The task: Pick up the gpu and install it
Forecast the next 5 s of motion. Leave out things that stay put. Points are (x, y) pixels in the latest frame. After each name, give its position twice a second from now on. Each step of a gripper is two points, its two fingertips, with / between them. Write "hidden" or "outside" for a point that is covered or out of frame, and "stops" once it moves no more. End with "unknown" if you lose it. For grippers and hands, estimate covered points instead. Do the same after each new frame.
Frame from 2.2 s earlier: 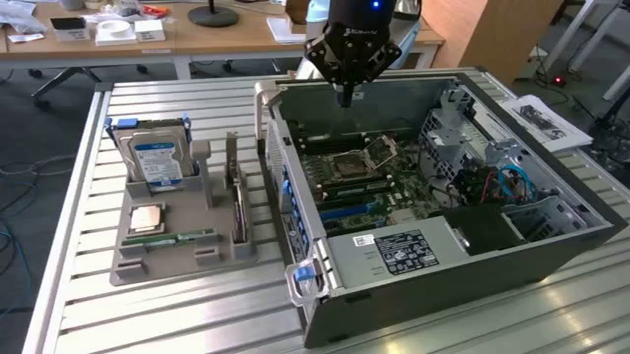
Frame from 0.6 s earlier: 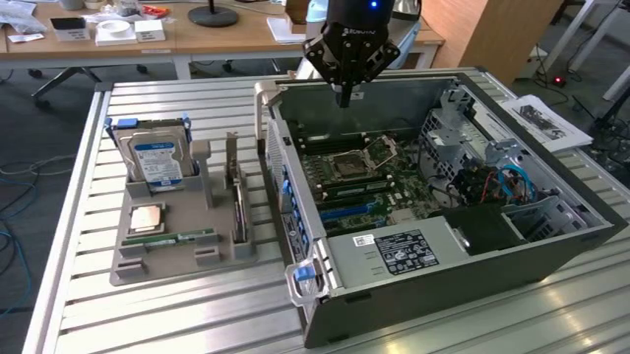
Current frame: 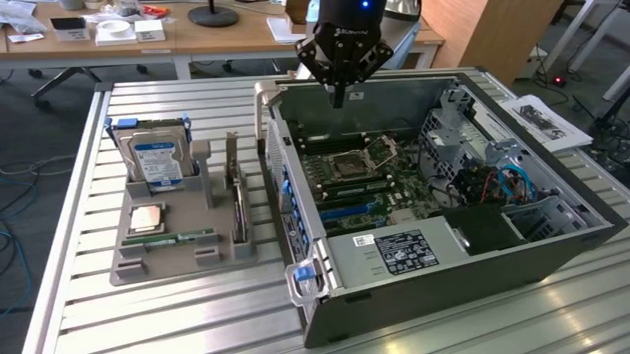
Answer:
gripper: (334, 104)/(334, 105) (328, 105)/(328, 105) (320, 106)/(320, 106) (311, 107)/(310, 107) (299, 108)/(299, 108) (287, 109)/(286, 109) (274, 110)/(273, 110) (259, 112)/(258, 112) (244, 113)/(244, 113) (236, 114)/(235, 114) (233, 114)/(233, 114)

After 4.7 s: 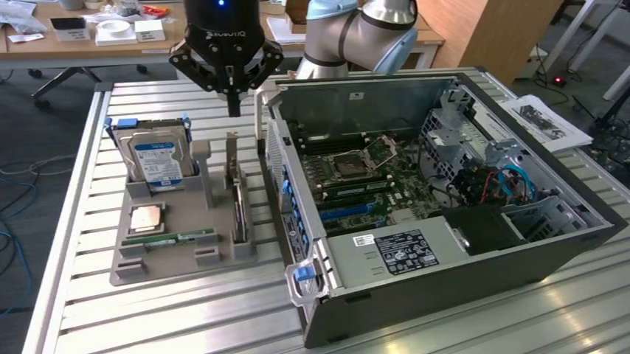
gripper: (235, 114)/(235, 114) (231, 114)/(230, 114) (227, 114)/(227, 115) (227, 114)/(226, 114) (227, 114)/(226, 114) (227, 116)/(227, 116) (228, 121)/(227, 121) (228, 127)/(228, 127) (226, 130)/(226, 130) stops

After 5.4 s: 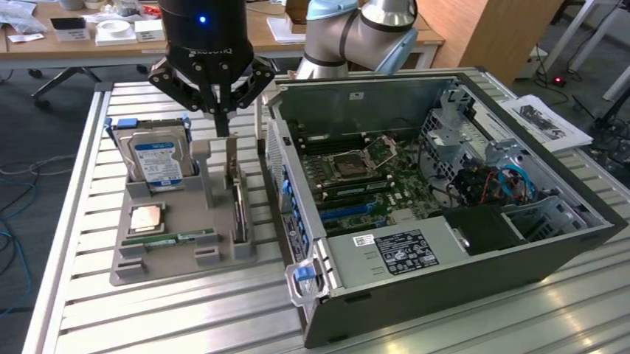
gripper: (224, 133)/(224, 133) (224, 133)/(224, 133) (224, 133)/(224, 133) (224, 133)/(223, 133) (233, 133)/(215, 134) (239, 132)/(208, 134) (239, 134)/(208, 136) (240, 139)/(210, 142) (240, 145)/(210, 147) (241, 150)/(211, 152) (241, 155)/(212, 157)

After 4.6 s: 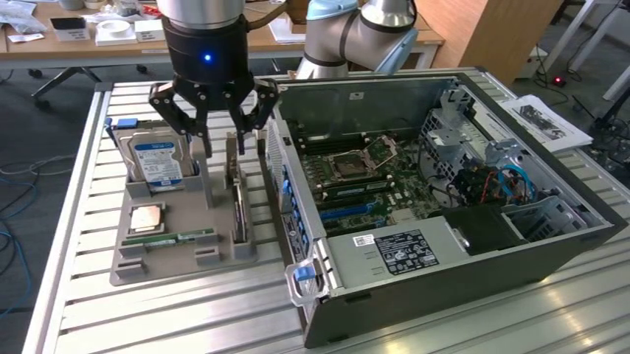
gripper: (241, 151)/(212, 153) (241, 156)/(212, 158) (242, 160)/(213, 163) (242, 165)/(214, 167) (242, 169)/(215, 171) (243, 173)/(216, 175) (243, 177)/(216, 179) (243, 179)/(217, 182) (244, 181)/(218, 184) (246, 183)/(220, 186) (247, 186)/(221, 188)

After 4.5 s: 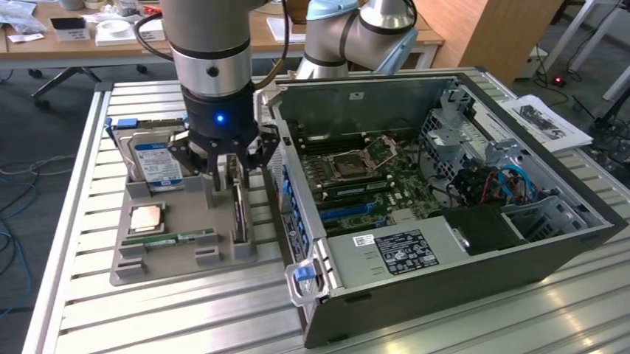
gripper: (246, 183)/(220, 186) (247, 186)/(221, 188) (248, 189)/(223, 192) (249, 192)/(224, 194) (251, 194)/(226, 196) (251, 196)/(226, 198) stops

